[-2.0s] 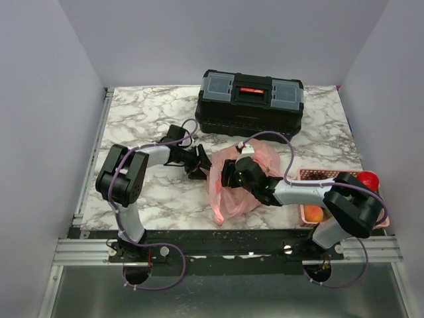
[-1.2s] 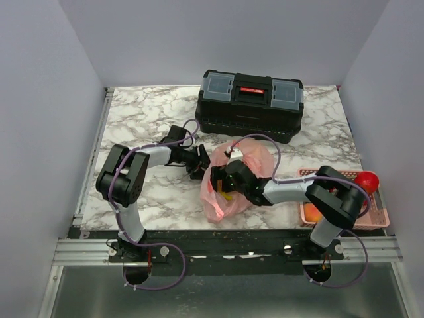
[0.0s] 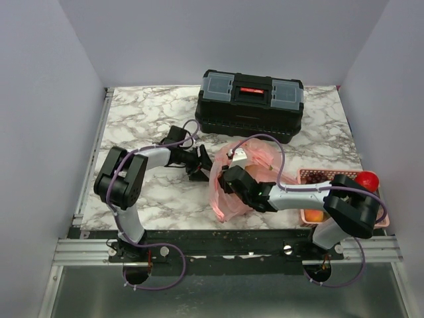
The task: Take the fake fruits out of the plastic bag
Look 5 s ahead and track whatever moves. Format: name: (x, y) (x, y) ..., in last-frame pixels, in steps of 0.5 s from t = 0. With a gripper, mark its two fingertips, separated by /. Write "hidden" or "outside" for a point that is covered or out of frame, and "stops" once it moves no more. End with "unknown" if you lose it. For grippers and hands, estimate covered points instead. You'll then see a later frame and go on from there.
pink plastic bag: (244, 178) (242, 179) (239, 181) (234, 182) (233, 182) (232, 181) (226, 176) (220, 169) (222, 171) (225, 172) (226, 172)
yellow banana: hidden (227, 191) (226, 192) (222, 191) (221, 191) (219, 182) (215, 178) (211, 174) (250, 157) (294, 160) (304, 182)
robot's left gripper: (210, 178)/(218, 171) (199, 176)/(210, 170) (208, 195)/(212, 194) (199, 200)/(199, 200) (200, 202)/(200, 202) (200, 198)/(200, 198) (200, 184)/(200, 184) (188, 167)/(189, 167) (188, 173)/(188, 173) (189, 175)/(189, 175) (191, 174)/(191, 174)
robot's right gripper: (220, 179)/(225, 178) (213, 183)/(226, 180) (211, 185)/(225, 182) (211, 184)/(224, 181) (211, 186)/(218, 184) (210, 178)/(215, 177) (201, 190)/(205, 188) (212, 180)/(216, 177) (244, 164)/(250, 162) (290, 156)/(295, 158) (304, 176)/(309, 181)

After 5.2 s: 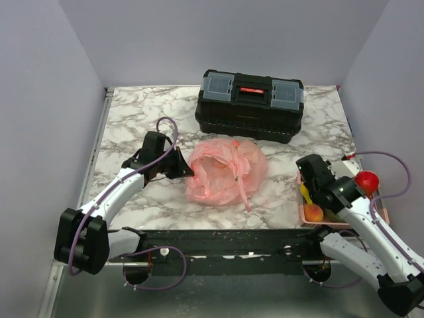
pink plastic bag: (227, 172) (227, 172) (229, 172) (231, 172) (233, 173) (235, 176) (237, 178) (238, 178) stops
yellow banana: (307, 189) (326, 190) (331, 189) (333, 188) (335, 187) (339, 186) (343, 185) (343, 185) hidden hidden (343, 185)
robot's left gripper: (193, 173)/(193, 173) (195, 173)/(195, 172) (197, 174)/(197, 174) (202, 174)/(202, 174) (204, 176)/(204, 176) (206, 177)/(207, 177) (211, 181)/(211, 181) (211, 184)/(211, 184) (210, 183)/(210, 183) (212, 184)/(212, 184) (211, 189)/(211, 189)
robot's right gripper: (310, 177)/(315, 182) (338, 183)/(341, 189) (330, 169)/(341, 191) (329, 161)/(342, 183) (329, 150)/(344, 170) (255, 153)/(276, 159) (225, 180)/(233, 179) (231, 176)/(242, 176) (221, 161)/(237, 161) (221, 157)/(239, 156) (225, 154)/(229, 153)

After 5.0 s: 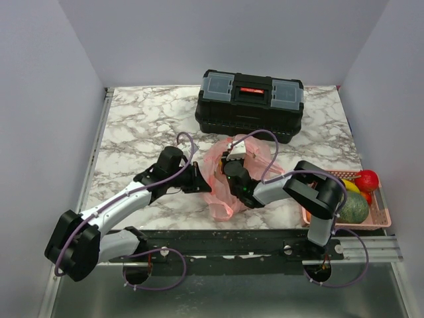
yellow banana: (343, 185) (343, 185) (343, 185) (343, 185) (343, 185) hidden (336, 187) stops
yellow pear: (225, 165) (225, 165) (225, 184) (242, 169) (277, 161) (304, 164) (306, 180) (305, 191) (305, 190) (305, 187) (305, 183)
red apple: (366, 182) (366, 182) (366, 182) (366, 182) (366, 182) (365, 180) (361, 176) (356, 172) stops
robot's left gripper: (211, 189)/(211, 189) (211, 190)/(211, 190) (212, 189)/(212, 189) (212, 188)/(212, 188) (212, 189)/(212, 189) (212, 187)/(212, 187) (215, 183)/(215, 183) stops
robot's right gripper: (225, 154)/(229, 153) (226, 158)/(230, 157) (226, 179)/(229, 177) (243, 160)/(247, 159) (280, 153)/(286, 154) (314, 159)/(318, 163) (313, 176)/(316, 181) (312, 186)/(315, 190) (309, 176)/(322, 193) (269, 159)/(289, 165) (223, 185)/(234, 181)

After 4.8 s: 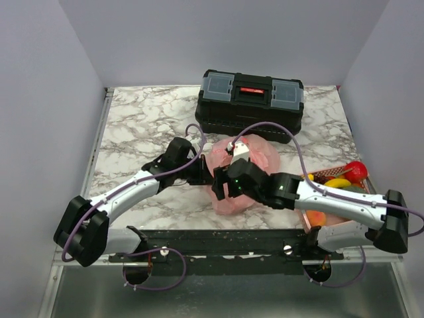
yellow lemon: hidden hidden hidden hidden hidden hidden (244, 158) (239, 166) (243, 176) (245, 182) (254, 173)
robot's left gripper: (216, 182)/(216, 182) (218, 181)/(218, 181) (219, 182)/(220, 182) (222, 177)/(222, 177) (224, 176)/(224, 176) (223, 182)/(223, 182) (219, 186)/(219, 186) (217, 188)/(217, 188) (215, 187)/(215, 187) (216, 186)/(216, 186) (217, 189)/(217, 189)
robot's right gripper: (214, 185)/(233, 179) (231, 177)/(242, 175) (238, 158)/(252, 158) (241, 149)/(261, 151) (241, 144)/(262, 147) (243, 145)/(257, 146) (235, 152)/(248, 151) (223, 162)/(233, 159) (231, 169)/(240, 165) (233, 181)/(245, 180) (225, 177)/(234, 176)

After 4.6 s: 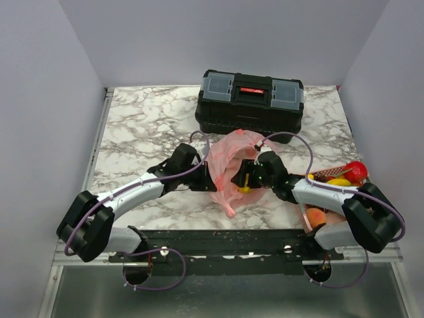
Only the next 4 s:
yellow lemon: (245, 184) (257, 169) (274, 165) (295, 176) (306, 191) (309, 197) (310, 198) stops
robot's left gripper: (216, 189)/(216, 189) (218, 185)/(218, 185) (209, 181)/(219, 182) (196, 170)/(211, 173) (186, 168)/(201, 173) (181, 168)/(198, 175) (183, 170)/(199, 177) (183, 168)/(199, 175) (171, 150)/(189, 156)
robot's right gripper: (232, 180)/(244, 179) (226, 179)/(234, 177) (265, 151)/(279, 154) (296, 163)/(310, 174) (309, 185)/(319, 199) (311, 191)/(321, 206) (310, 189)/(323, 210) (315, 180)/(329, 203) (315, 150)/(335, 165)

